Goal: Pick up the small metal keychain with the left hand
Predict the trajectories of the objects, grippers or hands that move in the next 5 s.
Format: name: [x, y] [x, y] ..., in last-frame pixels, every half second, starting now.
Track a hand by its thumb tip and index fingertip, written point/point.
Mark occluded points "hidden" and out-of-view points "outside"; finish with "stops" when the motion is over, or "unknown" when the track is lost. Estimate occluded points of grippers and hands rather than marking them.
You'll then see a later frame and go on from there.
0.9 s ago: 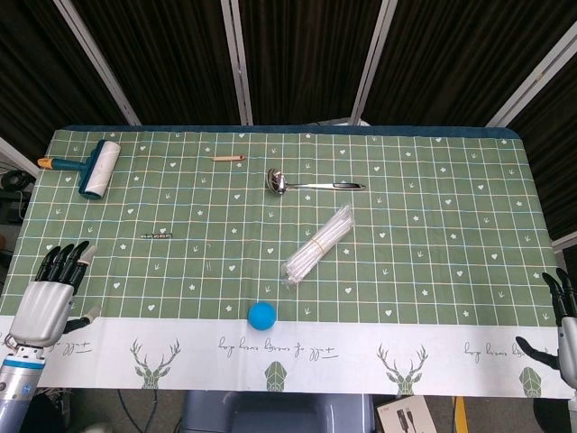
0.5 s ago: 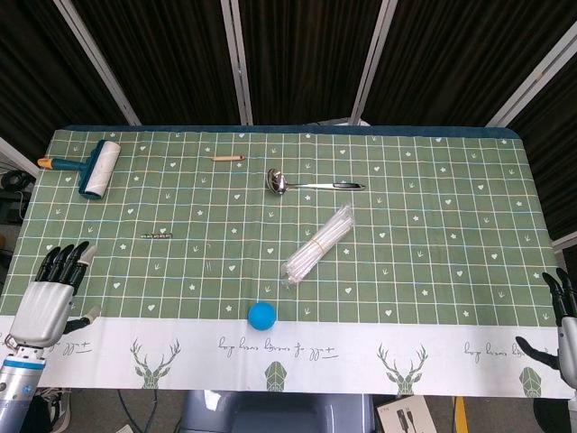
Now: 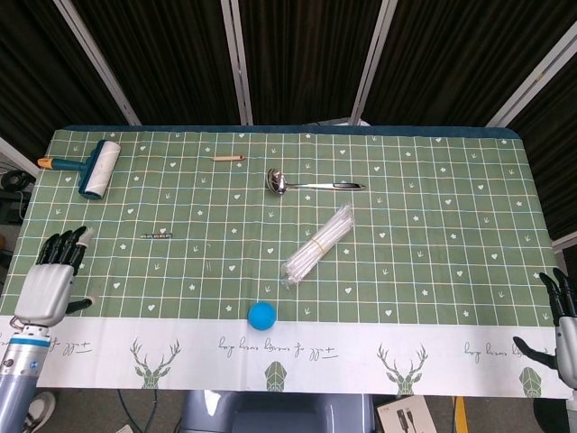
small metal keychain: [157, 236] [157, 236] [157, 236] [157, 236] [157, 236] [158, 236] [161, 236] [164, 236] [167, 231] [168, 221] [179, 227]
left robot hand: [97, 299]/[93, 231] [110, 254]/[106, 221] [121, 245]/[118, 222] [132, 241]/[129, 223] [138, 238]/[136, 224] [143, 238]/[142, 226] [148, 238]/[148, 228] [151, 237]/[151, 228] [153, 231]/[153, 222] [158, 217]/[161, 209] [171, 224]/[177, 217]

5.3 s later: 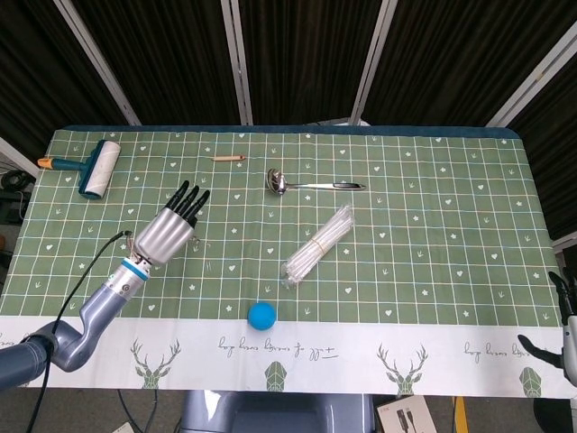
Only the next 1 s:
small metal keychain: [186, 232] [194, 247] [191, 248]
left robot hand: [179, 228]/[188, 223] [188, 244]/[197, 239] [186, 245]/[195, 240]

